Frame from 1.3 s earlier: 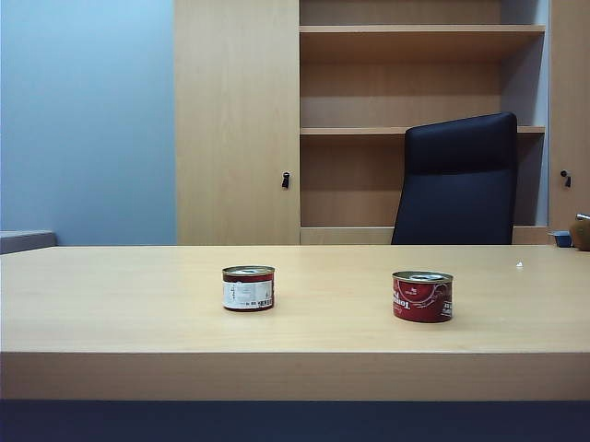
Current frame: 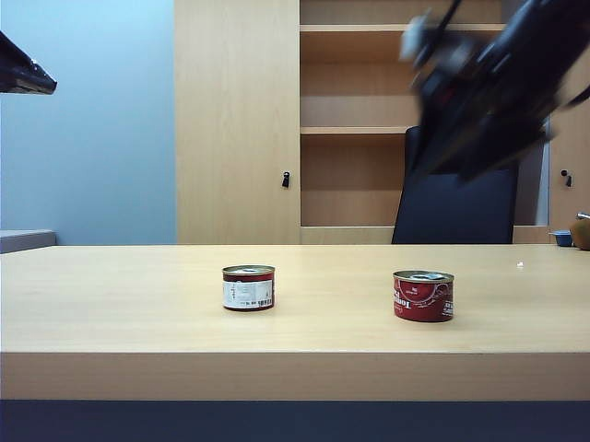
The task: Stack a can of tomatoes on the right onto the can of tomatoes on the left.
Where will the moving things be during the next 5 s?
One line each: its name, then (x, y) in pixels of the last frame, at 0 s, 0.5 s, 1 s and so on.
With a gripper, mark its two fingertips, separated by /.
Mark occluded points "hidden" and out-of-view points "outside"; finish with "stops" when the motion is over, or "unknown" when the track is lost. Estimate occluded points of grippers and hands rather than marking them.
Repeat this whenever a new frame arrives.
red tomato can: (423, 296) (423, 296) (422, 296) (340, 260) (266, 235) (253, 253) stops
robot's left gripper: (54, 89)/(54, 89) (53, 85)/(53, 85) (58, 74)/(58, 74) (55, 63)/(55, 63) (19, 49)/(19, 49) (18, 54)/(18, 54) outside outside outside outside outside
robot's right gripper: (421, 167)/(474, 168) (382, 265)/(433, 263) (391, 300)/(442, 295) (364, 256)/(399, 254) (232, 241)/(269, 236) (218, 210)/(273, 208) outside outside stops

